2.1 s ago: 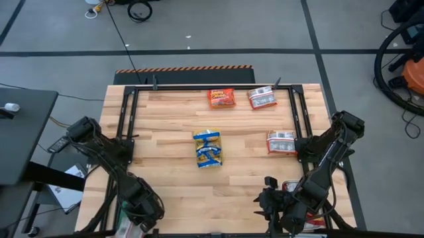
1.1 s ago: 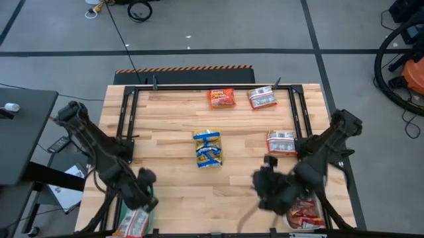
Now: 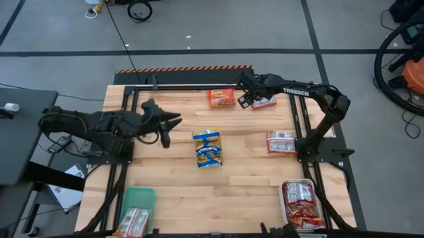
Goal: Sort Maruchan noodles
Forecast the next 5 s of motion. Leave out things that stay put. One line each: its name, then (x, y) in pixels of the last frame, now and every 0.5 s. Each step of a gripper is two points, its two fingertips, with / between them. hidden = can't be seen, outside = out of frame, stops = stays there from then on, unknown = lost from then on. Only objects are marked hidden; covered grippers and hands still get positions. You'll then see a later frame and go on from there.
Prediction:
orange noodle packet with white nutrition label: (262, 97) (262, 97) (257, 101) (236, 122) (228, 154) (221, 162) (207, 167) (172, 175) (137, 202) (135, 206) (133, 209)
robot's left gripper: (181, 114)/(183, 118) (189, 91)/(191, 95) (184, 110)/(185, 115) (196, 127)/(194, 140) (221, 147)/(216, 163) (220, 157)/(216, 173) (216, 160)/(214, 167) (167, 169)/(165, 177) (136, 197)/(134, 205) (134, 202)/(133, 210) (134, 207)/(132, 218)
robot's right gripper: (249, 99)/(256, 94) (253, 103)/(260, 99) (255, 100)/(256, 100) (233, 122)/(233, 122) (227, 156)/(227, 156) (216, 162)/(216, 162) (211, 159)/(212, 158) (224, 151)/(225, 146) (229, 170)/(230, 164) (229, 168)/(230, 163) (228, 166)/(230, 160)

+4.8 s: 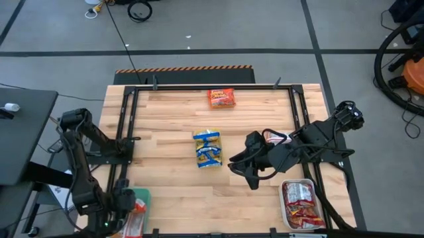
orange noodle packet with white nutrition label: (129, 227) (127, 230) (125, 232) stops
robot's left gripper: (133, 202)/(132, 211) (127, 217)/(124, 228) (123, 218)/(121, 229) (124, 218)/(120, 232) (128, 214)/(126, 228) (121, 222)/(118, 236) (164, 182)/(165, 193) (193, 117)/(200, 123) (202, 103)/(210, 101) (208, 107)/(216, 105) (207, 111)/(213, 108)
robot's right gripper: (228, 166)/(230, 160) (228, 165)/(230, 159) (229, 163)/(231, 157) (231, 163)/(233, 157) (232, 164)/(234, 158) (233, 166)/(235, 159) (236, 165)/(238, 159) (244, 153)/(247, 147) (240, 127)/(244, 121) (232, 115)/(237, 109) (227, 118)/(232, 113)

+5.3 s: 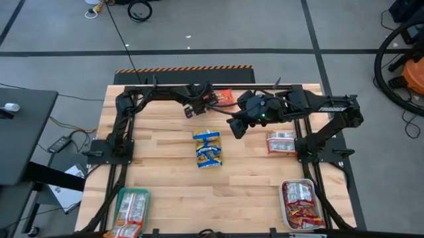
orange Maruchan noodle packet: (221, 99) (220, 99) (219, 99) (219, 100) (219, 99) (220, 99) (218, 102) (202, 120) (170, 155) (137, 186) (133, 196)
robot's left gripper: (206, 112)/(210, 111) (207, 108)/(208, 108) (210, 114)/(215, 111) (211, 113)/(217, 106) (208, 113)/(215, 107) (207, 107)/(212, 102) (208, 108)/(208, 108) (199, 106)/(199, 106) (162, 147)/(162, 147) (131, 177)/(131, 177) (127, 190)/(127, 190)
robot's right gripper: (227, 121)/(232, 116) (228, 120)/(233, 115) (228, 118)/(234, 113) (229, 129)/(234, 124) (230, 127)/(235, 122) (230, 124)/(235, 119) (233, 132)/(238, 127) (240, 144)/(244, 137) (218, 161)/(220, 151) (204, 163)/(207, 153) (204, 171)/(207, 161)

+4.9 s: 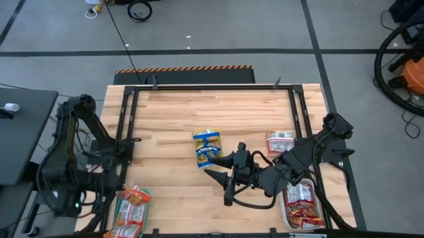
orange Maruchan noodle packet: (133, 196) (134, 195) (134, 199) (133, 204) (133, 206) (133, 206) (132, 203) (132, 199) (132, 193) stops
orange noodle packet with white nutrition label: (123, 234) (123, 234) (123, 234) (123, 234) (123, 234) (123, 232) (123, 226) (123, 219) (123, 214) stops
green plastic container: (131, 211) (131, 211) (131, 211) (131, 211) (131, 211) (131, 210) (131, 208) (131, 204) (132, 199) stops
robot's left gripper: (126, 189)/(126, 189) (127, 191)/(127, 191) (116, 199)/(115, 206) (114, 210)/(110, 221) (138, 221)/(136, 229) (146, 237)/outside (135, 216)/(138, 223) (138, 211)/(143, 216) (131, 197)/(135, 199) (131, 203)/(133, 204) (148, 211)/(149, 212)
robot's right gripper: (205, 169)/(209, 160) (202, 178)/(206, 168) (201, 177)/(205, 167) (202, 178)/(205, 168) (204, 182)/(207, 172) (216, 189)/(217, 179) (219, 192)/(220, 182) (220, 193)/(220, 183) (222, 196)/(222, 185) stops

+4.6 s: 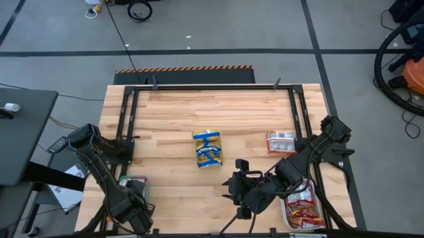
orange noodle packet with white nutrition label: hidden hidden (131, 192) (131, 191) (131, 188) (132, 184) (132, 181) (132, 183) (132, 185) (132, 186) hidden
orange Maruchan noodle packet: (132, 192) (132, 190) (132, 188) (131, 186) (132, 184) (132, 180) (133, 176) (133, 179) (133, 181) stops
orange noodle packet with white nutrition label: (123, 213) (124, 211) (124, 209) (124, 207) (123, 203) (124, 198) (126, 194) (124, 198) (122, 201) (123, 202) (126, 204)
green plastic container: (132, 198) (132, 196) (132, 195) (132, 194) (132, 190) stops
robot's left gripper: (129, 206)/(130, 206) (149, 214)/(150, 214) (142, 201)/(143, 203) (142, 198)/(141, 203) (140, 198)/(140, 203) (148, 186)/(147, 195) (143, 189)/(141, 197) (138, 196)/(138, 196) (136, 197)/(135, 197) (141, 201)/(141, 207) (131, 189)/(133, 196)
robot's right gripper: (223, 195)/(223, 185) (224, 197)/(224, 186) (225, 199)/(226, 189) (228, 203)/(228, 192) (230, 207)/(230, 196) (230, 207)/(231, 196) (233, 210)/(234, 199) stops

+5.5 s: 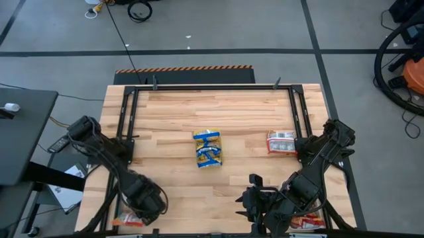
orange Maruchan noodle packet: (134, 192) (133, 184) (132, 175) (135, 171) (138, 168) (137, 172) (138, 173) (137, 175) (136, 178) stops
orange noodle packet with white nutrition label: (130, 214) (128, 204) (127, 192) (127, 190) (128, 188) (123, 197) (127, 194) stops
green plastic container: (134, 194) (134, 189) (134, 182) (135, 180) stops
robot's left gripper: (135, 210)/(138, 216) (131, 192)/(136, 195) (130, 188)/(136, 190) (134, 194)/(142, 196) (137, 183)/(142, 184) (133, 184)/(133, 184) (130, 188)/(130, 188) (118, 198)/(119, 199) (131, 188)/(134, 191) (135, 163)/(141, 165) (137, 159)/(145, 159)
robot's right gripper: (236, 212)/(236, 201) (236, 212)/(236, 201) (231, 206)/(232, 196) (230, 205)/(231, 195) (231, 204)/(232, 194) (231, 204)/(232, 194) (231, 204)/(231, 193) (232, 207)/(233, 196) (232, 205)/(232, 194) (230, 203)/(231, 192) (227, 203)/(229, 193)

